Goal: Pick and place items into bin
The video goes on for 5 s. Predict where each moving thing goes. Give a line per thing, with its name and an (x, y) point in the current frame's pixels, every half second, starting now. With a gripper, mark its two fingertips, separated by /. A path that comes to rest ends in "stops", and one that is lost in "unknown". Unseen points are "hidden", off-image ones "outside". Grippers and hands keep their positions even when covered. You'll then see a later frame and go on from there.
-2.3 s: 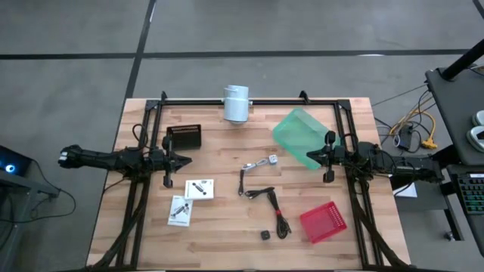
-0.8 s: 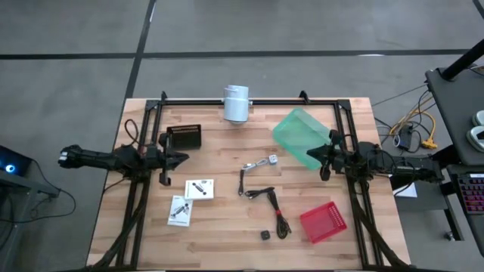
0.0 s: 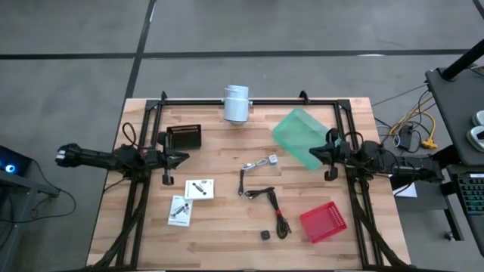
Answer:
robot's right gripper: (308, 150)/(308, 150) (302, 154)/(302, 148) (288, 156)/(289, 145) (273, 162)/(273, 152) (266, 163)/(265, 154) (268, 158)/(270, 147) (270, 164)/(269, 150) (272, 165)/(271, 152) (272, 164)/(271, 153) (272, 162)/(271, 155) (268, 160)/(268, 154)

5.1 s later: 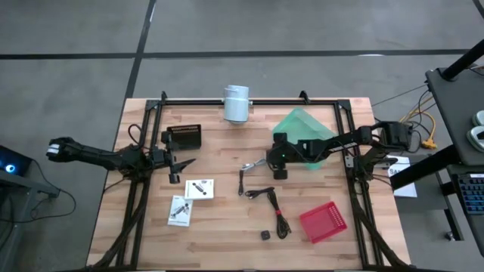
white and blue charger plug: hidden (267, 162) (275, 180) (283, 199) (298, 213) (309, 218) (312, 219) hidden (333, 226) hidden (333, 226)
robot's right gripper: (266, 160)/(267, 153) (265, 168)/(265, 161) (275, 185)/(274, 178) (284, 204)/(282, 197) (299, 220)/(298, 213) (312, 224)/(312, 217) (312, 223)/(312, 215) (312, 224)/(312, 214) (300, 223)/(298, 213) (282, 233)/(280, 222) (270, 239)/(268, 225)

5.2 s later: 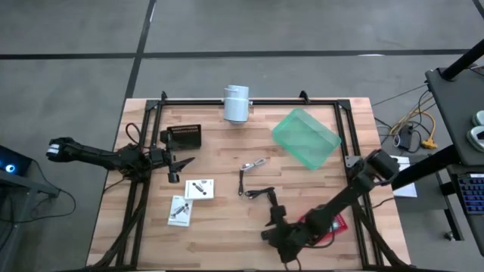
robot's right gripper: (269, 242)/(266, 227) (267, 240)/(264, 224) (267, 238)/(264, 226) (267, 237)/(265, 230) (267, 239)/(264, 228) (265, 240)/(261, 229) (265, 238)/(262, 227) (265, 236)/(262, 229) (264, 239)/(260, 227) (264, 237)/(261, 229) (271, 233)/(269, 226)

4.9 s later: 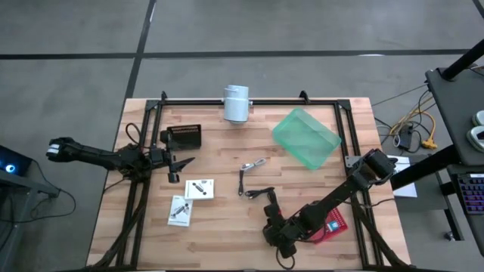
black charger plug: (267, 231) (284, 224) hidden hidden hidden hidden hidden hidden hidden (312, 228) (312, 228)
robot's right gripper: (267, 236)/(265, 229) (283, 230)/(282, 223) (310, 229)/(311, 222) (314, 228)/(316, 219) (309, 225)/(312, 215) (286, 214)/(288, 203) (282, 219)/(286, 211) (280, 224)/(284, 216) (279, 225)/(283, 217) (276, 225)/(279, 218) (280, 225)/(280, 224)

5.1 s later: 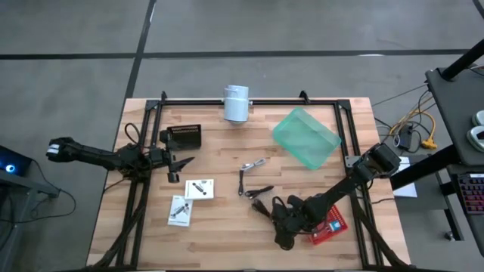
black cable with red tie: (272, 217) (275, 209) (293, 175) (303, 152) (307, 142) (311, 133) (314, 131) (315, 135) stops
robot's right gripper: (280, 224)/(280, 224) (285, 214)/(285, 214) (304, 180)/(304, 180) (314, 156)/(314, 156) (313, 139)/(313, 139) (321, 135)/(321, 135) (322, 133)/(322, 133) (320, 134)/(323, 130) (300, 144)/(303, 139) (287, 182)/(286, 175) (275, 188)/(274, 177)

